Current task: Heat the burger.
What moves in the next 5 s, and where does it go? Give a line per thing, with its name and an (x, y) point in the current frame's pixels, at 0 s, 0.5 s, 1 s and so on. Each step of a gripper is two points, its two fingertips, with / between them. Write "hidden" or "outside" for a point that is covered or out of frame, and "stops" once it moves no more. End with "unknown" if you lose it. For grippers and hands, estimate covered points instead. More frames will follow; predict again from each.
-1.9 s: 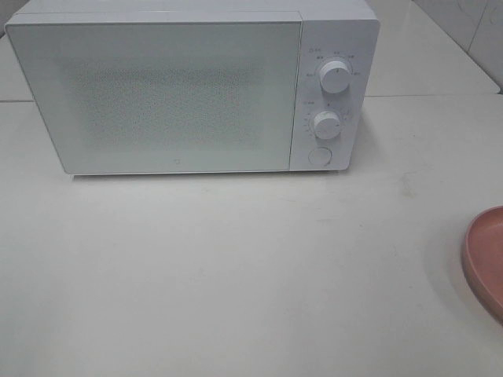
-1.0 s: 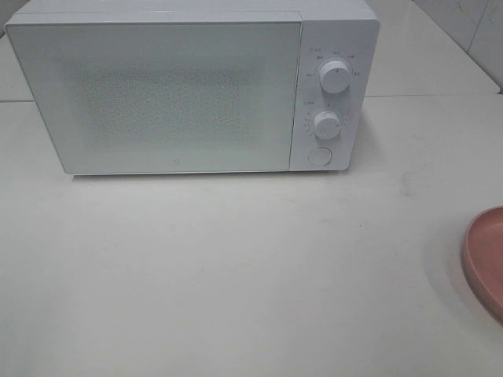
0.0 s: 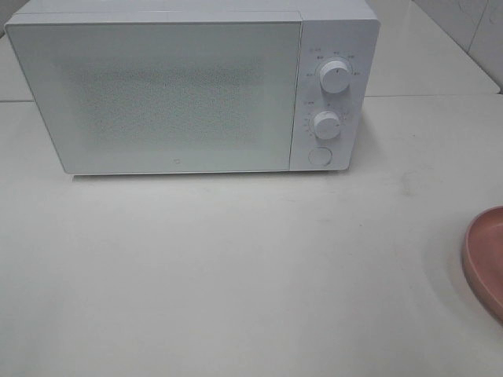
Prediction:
black robot gripper: outside outside (456, 128)/(458, 113) (438, 137)/(441, 123) (435, 139)/(439, 124) (395, 167)/(399, 154) (364, 178)/(371, 169) (334, 174)/(343, 168) (326, 185)/(334, 182) (333, 186)/(339, 187) (343, 184)/(347, 191)

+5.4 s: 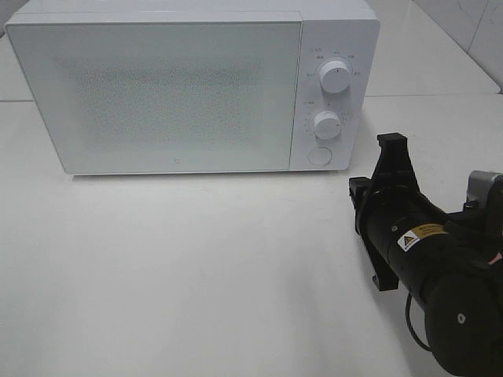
white microwave door: (165, 97) (165, 97) (165, 97) (165, 97) (165, 97) (165, 97) (165, 97) (159, 115) (131, 148) (109, 166) (105, 168)
black robot gripper: (352, 182)/(354, 193) (342, 175)/(344, 185) (331, 166)/(332, 176) (321, 161)/(322, 170) (317, 160)/(318, 168) (318, 156)/(319, 165) (317, 154)/(318, 163) (316, 152)/(317, 160) (316, 151)/(317, 159) (316, 150)/(317, 159) (322, 152)/(324, 161)

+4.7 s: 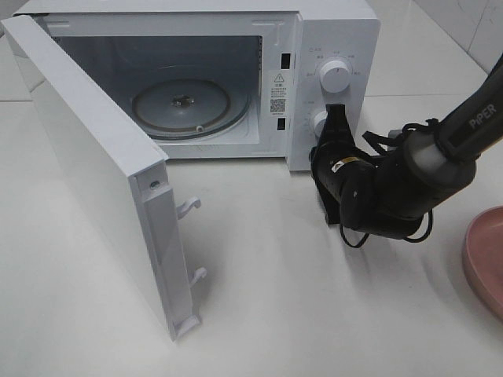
black robot gripper: (316, 150)/(317, 159) (326, 154)/(328, 163) (335, 169)/(337, 177) (344, 190)/(347, 197) (361, 219)/(368, 220) (391, 245)/(406, 238) (436, 265)/(465, 246) (444, 282)/(482, 261) (444, 299)/(479, 276) (443, 300)/(477, 278) (453, 302)/(476, 286)

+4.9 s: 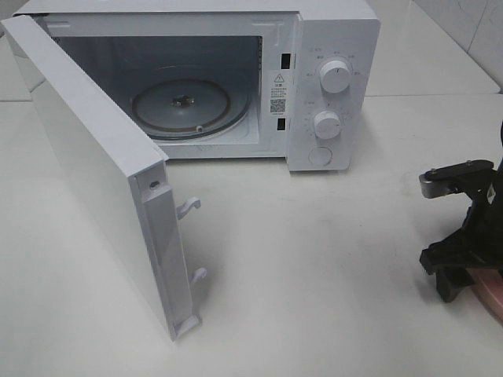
pink plate: (501, 269) (501, 269) hidden hidden hidden (495, 224) (475, 214) (452, 204) (417, 195) (398, 189) (379, 189)
burger: hidden hidden hidden hidden hidden hidden hidden (472, 151) (430, 145) (397, 137) (370, 136)
black robot gripper: (447, 301)/(474, 283) (476, 307)/(487, 297) (493, 294)/(497, 285) (501, 284)/(501, 274) (501, 276)/(501, 267) (498, 269)/(499, 259) (487, 262)/(488, 251) (474, 254)/(476, 243) (455, 241)/(457, 230) (439, 235)/(441, 224) (432, 228)/(434, 217)

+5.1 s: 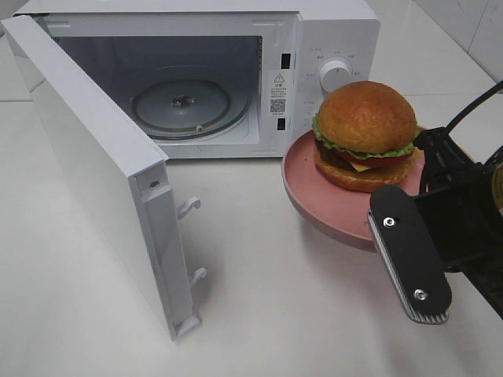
pink plate: (376, 188) (339, 189) (295, 202) (262, 188) (236, 168) (215, 156) (203, 147) (194, 136) (190, 126) (188, 115) (191, 108)
burger: (365, 136) (324, 139) (278, 155) (247, 145) (223, 128) (204, 120) (192, 116) (184, 109) (181, 97) (180, 85) (183, 75)
black robot gripper: (431, 226)/(432, 215) (404, 224)/(406, 213) (366, 234)/(369, 223) (324, 217)/(326, 207) (284, 196)/(287, 186) (255, 182)/(258, 172) (237, 171)/(240, 162) (223, 160)/(225, 151) (213, 149)/(215, 140) (206, 139)/(208, 130) (202, 133)/(204, 124)

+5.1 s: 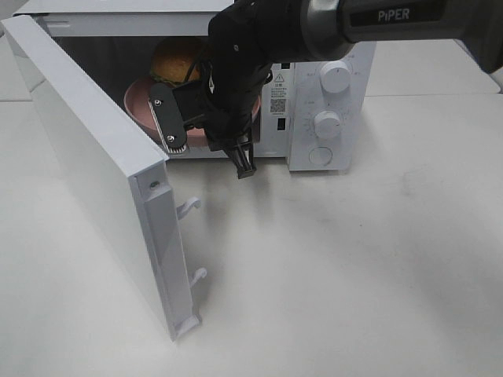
black robot gripper: (202, 132)/(204, 123) (196, 130)/(197, 121) (191, 130)/(192, 118) (190, 138)/(189, 108) (195, 149)/(193, 96) (203, 156)/(198, 82) (225, 153)/(221, 69) (236, 149)/(233, 61) (256, 142)/(262, 56) (299, 143)/(324, 63) (346, 137)/(381, 64)

